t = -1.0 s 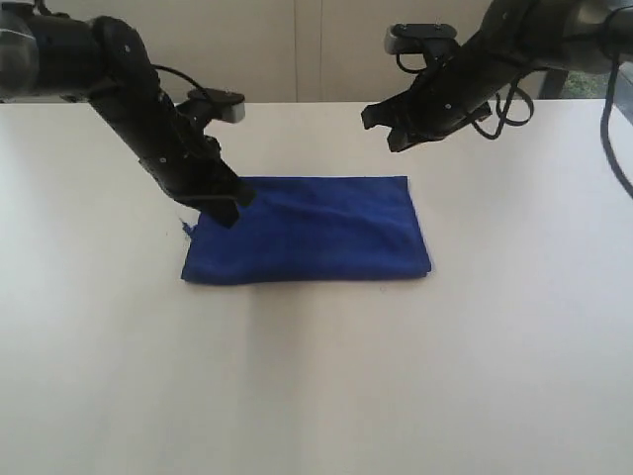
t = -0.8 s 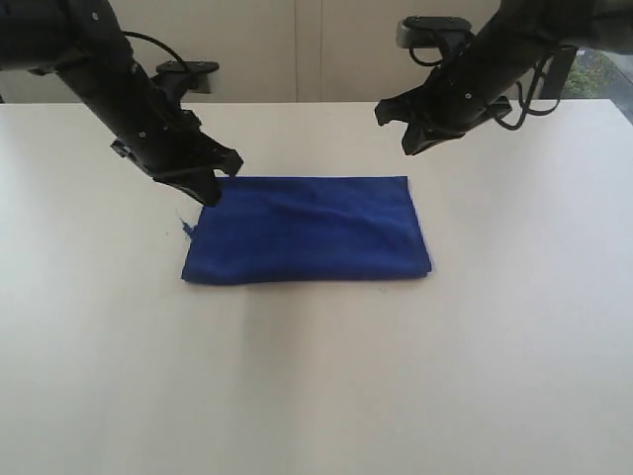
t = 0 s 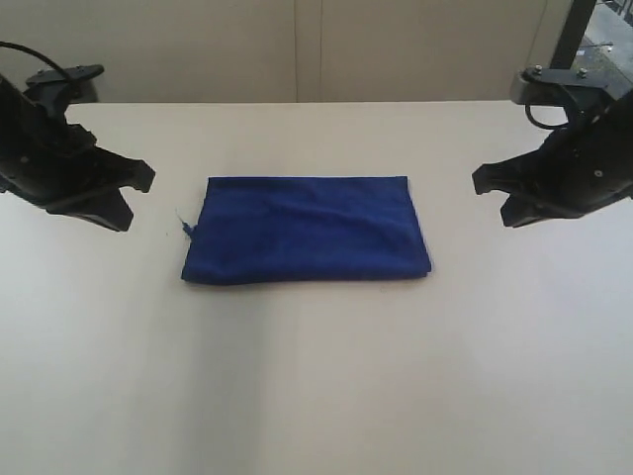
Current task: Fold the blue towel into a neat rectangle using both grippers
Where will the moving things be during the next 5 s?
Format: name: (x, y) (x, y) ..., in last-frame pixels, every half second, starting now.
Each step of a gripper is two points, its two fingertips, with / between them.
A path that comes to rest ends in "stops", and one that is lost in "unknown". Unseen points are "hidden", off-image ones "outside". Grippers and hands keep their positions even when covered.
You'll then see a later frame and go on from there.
robot's left gripper: (123, 222)/(126, 221) (61, 198)/(65, 198) outside outside outside stops
robot's right gripper: (506, 218)/(506, 218) (570, 192)/(571, 192) outside outside outside outside outside outside outside outside outside

